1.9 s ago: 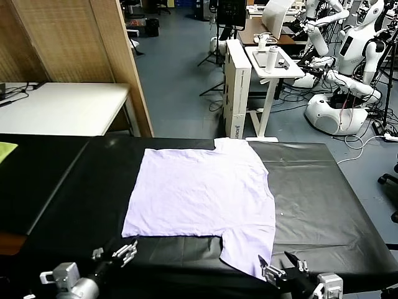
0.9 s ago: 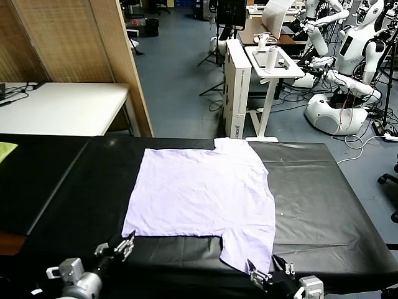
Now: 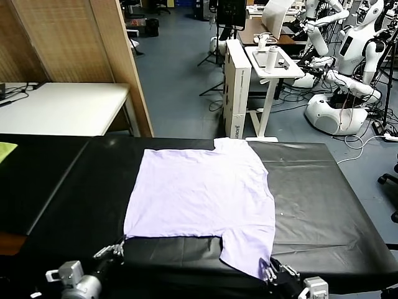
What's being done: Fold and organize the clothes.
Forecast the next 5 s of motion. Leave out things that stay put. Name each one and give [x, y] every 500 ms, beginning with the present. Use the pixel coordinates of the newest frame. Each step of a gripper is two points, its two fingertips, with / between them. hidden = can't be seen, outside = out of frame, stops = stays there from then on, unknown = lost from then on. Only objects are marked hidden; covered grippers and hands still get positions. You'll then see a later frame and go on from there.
lavender T-shirt: [208, 200] [208, 208] [210, 210] [206, 197] [203, 190] stops
robot's left gripper: [126, 235]/[128, 234] [124, 245]/[126, 244] [123, 234]/[125, 234] [127, 204]/[129, 204] [129, 197]/[131, 197] [128, 199]/[130, 199] [116, 205]/[138, 203] [117, 216]/[141, 213] [128, 218]/[132, 218] stops
robot's right gripper: [274, 261]/[271, 261] [278, 270]/[275, 271] [273, 220]/[270, 221] [270, 192]/[268, 192] [257, 177]/[255, 177] [256, 183]/[252, 183] [280, 197]/[257, 202] [284, 213]/[262, 218] [275, 217]/[273, 218] [280, 215]/[266, 219] [274, 212]/[264, 216]

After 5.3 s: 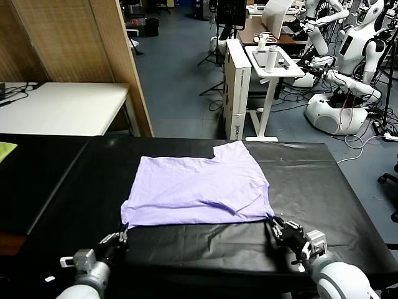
lavender T-shirt: [201, 189] [201, 198] [201, 208] [200, 211] stops
robot's left gripper: [129, 222]/[131, 222] [125, 231]/[127, 231] [121, 245]/[124, 245] [111, 244]/[126, 244] [104, 226]/[130, 225] [121, 192]/[142, 190] [129, 173]/[148, 172] [130, 170]/[149, 169] [131, 172]/[150, 171] [135, 172]/[153, 171] [137, 170]/[152, 169]
robot's right gripper: [272, 216]/[270, 217] [279, 236]/[277, 237] [280, 247]/[278, 248] [289, 235]/[265, 244] [286, 195]/[262, 201] [271, 170]/[251, 174] [265, 163]/[246, 167] [264, 163]/[245, 166] [259, 164]/[243, 167] stops

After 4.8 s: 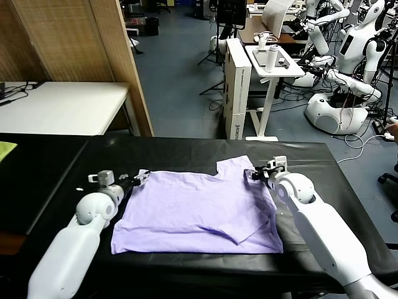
lavender T-shirt: [200, 212] [200, 212] [200, 211] [200, 211] [199, 217] [198, 222] [198, 224] [197, 225] [197, 226] stops
robot's left gripper: [136, 171]/[153, 171] [142, 170]/[147, 170] [143, 170]/[145, 170] [138, 173]/[141, 173] [133, 180]/[136, 180] [131, 188]/[134, 188] [127, 202]/[131, 202] [124, 212]/[127, 212] [120, 213]/[124, 213] [118, 216]/[122, 216] [105, 224]/[124, 221]
robot's right gripper: [257, 165]/[245, 167] [254, 165]/[247, 166] [254, 162]/[252, 163] [262, 166]/[260, 166] [268, 185]/[266, 186] [269, 202]/[267, 203] [268, 209]/[266, 210] [266, 212]/[264, 212] [265, 210]/[263, 211] [266, 215]/[264, 216] [276, 208]/[257, 215]

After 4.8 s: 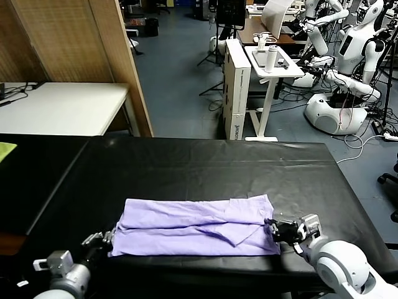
robot's left gripper: [114, 221]/[120, 220] [99, 216]/[124, 212] [112, 201]/[135, 197] [116, 203]/[138, 200] [119, 203]/[140, 200] [129, 201]/[131, 201] [128, 198]/[130, 198] [105, 203]/[128, 200] [107, 214]/[127, 208] [112, 219]/[131, 213] [116, 224]/[134, 218]
robot's right gripper: [269, 214]/[261, 217] [278, 197]/[255, 204] [276, 188]/[255, 193] [274, 193]/[254, 196] [273, 193]/[256, 195] [266, 192]/[261, 193] [268, 190]/[258, 191] [282, 182]/[259, 185] [290, 186]/[267, 189] [290, 188]/[267, 192] [290, 189]/[267, 193]

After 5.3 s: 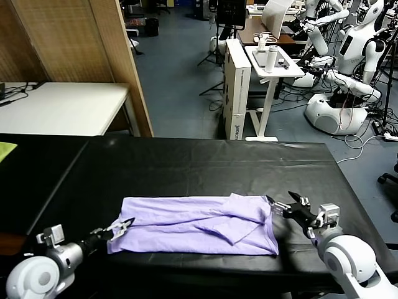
lavender T-shirt: [194, 226] [195, 225] [194, 226] [182, 224] [145, 219] [153, 221] [162, 221] [166, 221] [170, 221] stops
robot's left gripper: [119, 224]/[137, 219] [121, 225]/[138, 219] [128, 222]/[134, 220] [120, 219]/[123, 218] [81, 201]/[85, 201] [100, 204]/[104, 204] [149, 204]/[152, 203] [174, 205]/[176, 205] [188, 210]/[191, 210] [194, 211]/[197, 211] [194, 212]/[201, 211]
robot's right gripper: [288, 190]/[265, 193] [287, 191]/[264, 194] [285, 190]/[263, 194] [287, 190]/[264, 193] [286, 190]/[263, 192] [290, 194]/[267, 196] [291, 198]/[268, 199] [290, 199]/[266, 200] [290, 200]/[267, 201] [289, 201]/[266, 202] [284, 202]/[261, 204]

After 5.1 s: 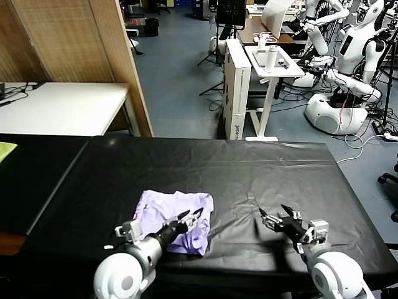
robot's left gripper: [192, 211]/[204, 209] [168, 201]/[188, 198] [153, 200]/[174, 196] [154, 203]/[174, 198] [152, 202]/[173, 198] [150, 200]/[171, 196] [137, 201]/[157, 196] [133, 210]/[151, 203] [136, 214]/[153, 205] [137, 216]/[153, 206] [144, 209]/[145, 208]
robot's right gripper: [281, 202]/[258, 205] [251, 198]/[229, 207] [215, 217]/[196, 235] [205, 229]/[188, 253] [198, 243]/[197, 245] [213, 235]/[203, 247] [232, 213]/[210, 229] [248, 200]/[226, 212] [251, 197]/[228, 210] stops

